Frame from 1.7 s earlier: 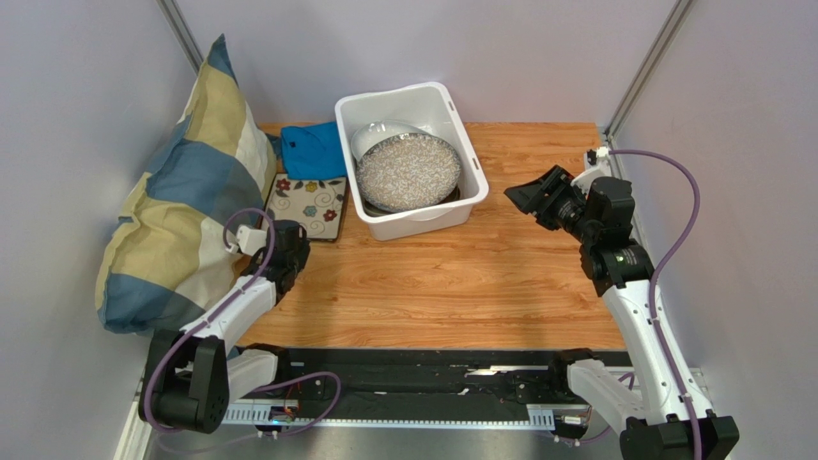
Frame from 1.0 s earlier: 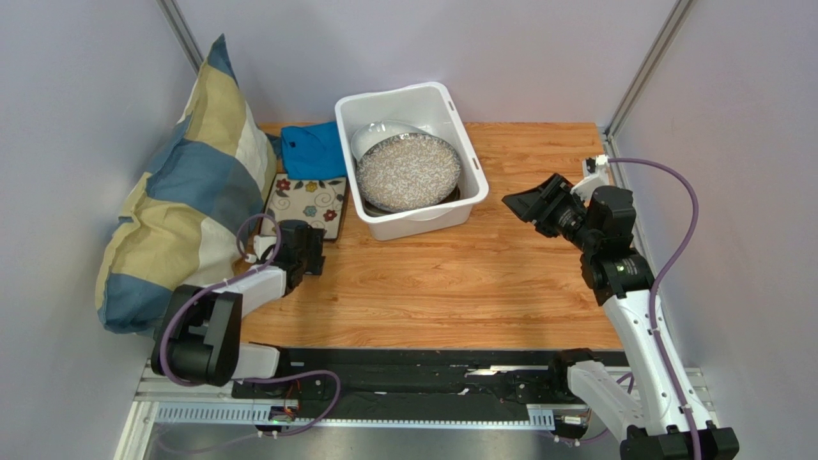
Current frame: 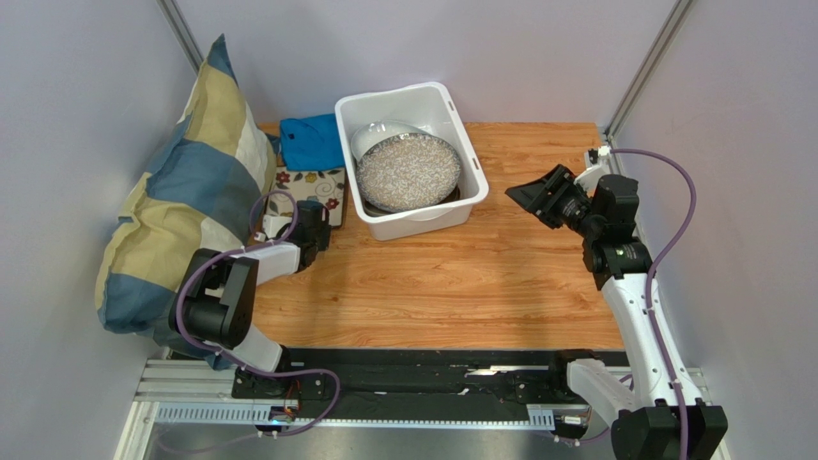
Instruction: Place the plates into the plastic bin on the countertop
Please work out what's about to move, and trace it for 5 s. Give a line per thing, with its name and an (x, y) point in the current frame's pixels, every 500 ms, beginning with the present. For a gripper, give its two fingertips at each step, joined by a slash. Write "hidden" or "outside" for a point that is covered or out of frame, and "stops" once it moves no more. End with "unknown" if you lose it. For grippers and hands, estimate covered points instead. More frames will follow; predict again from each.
robot's left gripper: (326, 226)/(326, 226) (322, 224)/(326, 216) (312, 208)/(329, 196) (310, 218)/(330, 206) (308, 224)/(326, 215) (308, 239)/(329, 230) (322, 213)/(346, 204) (333, 215)/(358, 210) (317, 199)/(343, 203) (320, 203)/(346, 204) (320, 209)/(345, 203)
robot's right gripper: (507, 189)/(518, 200) (509, 190)/(519, 201) (508, 195)/(518, 205) (507, 198)/(517, 208) (507, 198)/(517, 208) (509, 199)/(518, 208) (508, 202)/(518, 211) (509, 207)/(519, 217) stops

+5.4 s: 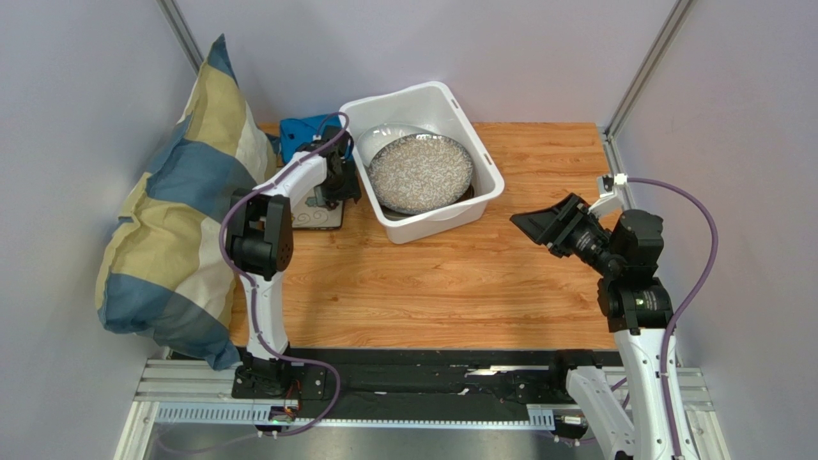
robot's left gripper: (334, 207)/(357, 202) (343, 206)/(368, 206) (328, 213)/(352, 217) (328, 214)/(341, 218) (329, 215)/(329, 215) (312, 213)/(341, 215) (269, 200)/(301, 190) (260, 201)/(288, 187) stops
robot's right gripper: (512, 215)/(522, 224) (512, 218)/(522, 226) (513, 219)/(522, 228) (512, 219)/(522, 227) (512, 219)/(522, 227) (495, 225)/(504, 231) (351, 234)/(367, 237) (313, 217)/(329, 222) (321, 209)/(336, 216) (327, 213)/(342, 221) (328, 211)/(343, 220)

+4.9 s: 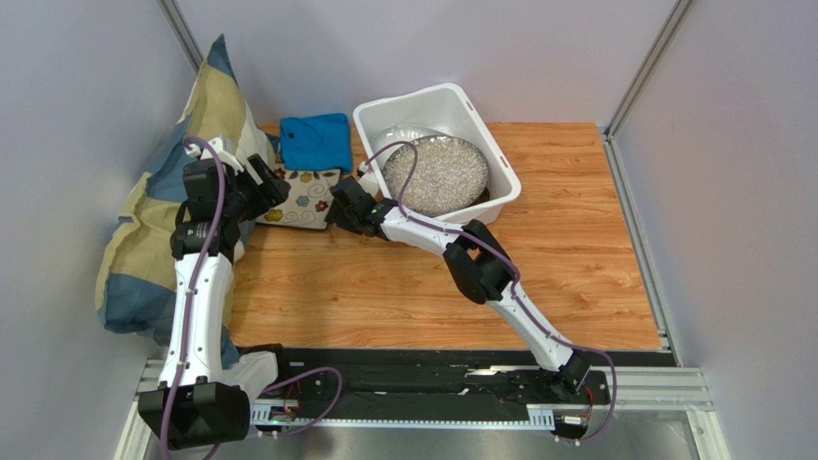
square floral plate: (298, 195) (297, 195) (293, 195) (295, 204) (310, 227) (346, 254) (383, 275) (404, 288) stops
white plastic bin: (436, 162) (436, 162) (436, 162) (436, 162) (438, 162) (447, 169) (457, 180) (461, 187) stops
round speckled plate: (435, 175) (435, 175) (435, 175) (435, 175) (437, 175) (451, 181) (466, 191) (473, 197) stops
robot's left gripper: (261, 198)/(288, 184) (259, 196)/(284, 181) (259, 196)/(283, 181) (256, 196)/(280, 181) (257, 196)/(280, 181) (264, 200)/(286, 185) (298, 231)/(324, 221) (341, 286)/(364, 279) (353, 306)/(369, 302) (364, 296)/(368, 295) (361, 293)/(368, 291)
robot's right gripper: (330, 214)/(346, 221) (321, 208)/(336, 216) (320, 212)/(325, 214) (319, 215)/(322, 216) (341, 241)/(344, 242) (379, 271)/(382, 272) (423, 305)/(426, 306) (447, 298)/(447, 298) (444, 301)/(444, 301) (443, 298)/(443, 298) (443, 293)/(444, 293)

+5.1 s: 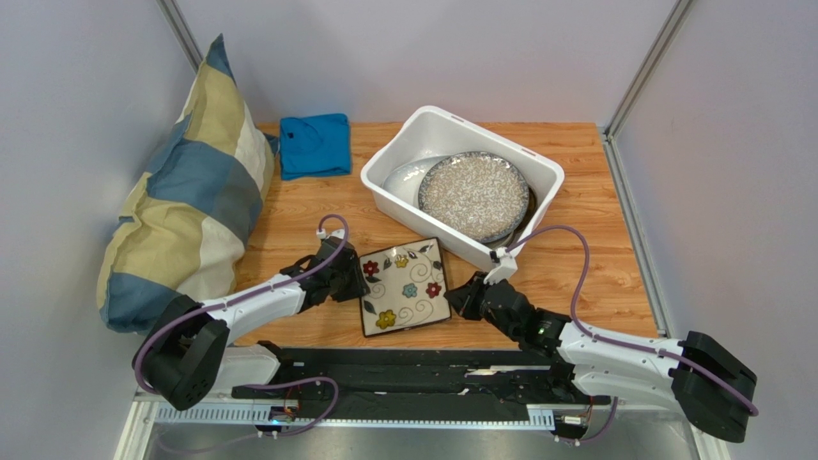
square floral plate: (404, 287) (407, 296) (406, 302) (403, 309) (402, 315) (404, 316) stops
robot's left gripper: (361, 293)/(371, 290) (366, 307)/(379, 303) (375, 291)/(375, 291) (369, 312)/(369, 312) stops
robot's right gripper: (445, 296)/(445, 296) (450, 317)/(451, 317) (451, 314)/(453, 315) (439, 313)/(455, 316) (443, 316)/(460, 323) (435, 316)/(453, 322) (448, 316)/(466, 326) (432, 320)/(448, 332) (426, 318)/(438, 331) (436, 321)/(442, 326) (439, 321)/(444, 325)

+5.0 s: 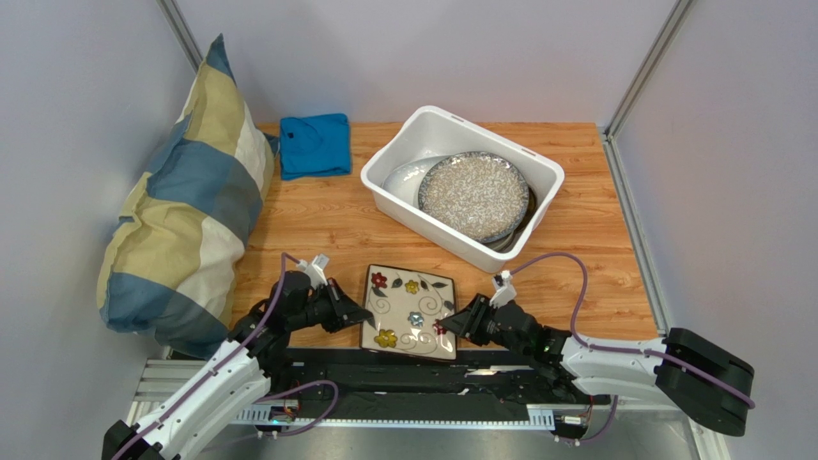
square floral plate: (408, 312) (410, 309) (414, 302) (416, 298) (416, 297) (412, 311) (419, 303) (445, 184) (463, 174) (472, 178) (474, 185)
robot's left gripper: (372, 315)/(372, 315) (373, 315)/(373, 314) (376, 320)/(381, 316) (382, 310)/(382, 310) (383, 311)/(383, 311) (369, 315)/(384, 307) (307, 281)/(338, 275) (286, 241)/(317, 228) (277, 228)/(311, 218) stops
robot's right gripper: (439, 323)/(444, 326) (444, 320)/(447, 322) (442, 306)/(444, 307) (446, 300)/(448, 302) (437, 305)/(441, 308) (436, 312)/(436, 312) (440, 310)/(441, 310) (469, 189)/(470, 190) (489, 176)/(490, 177) (495, 179)/(496, 181) (495, 191)/(496, 192)

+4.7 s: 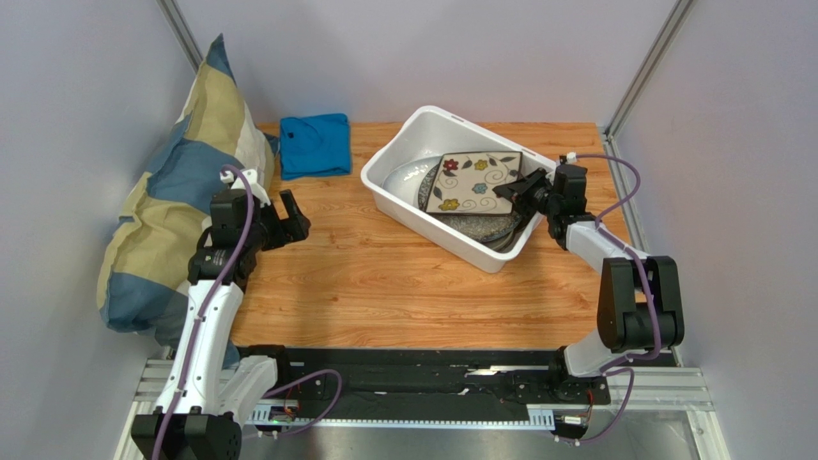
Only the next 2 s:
robot's right gripper: (496, 186)/(496, 188) (495, 188)/(499, 193) (502, 175)/(526, 195) (529, 173)/(561, 190) (567, 210)/(599, 231)

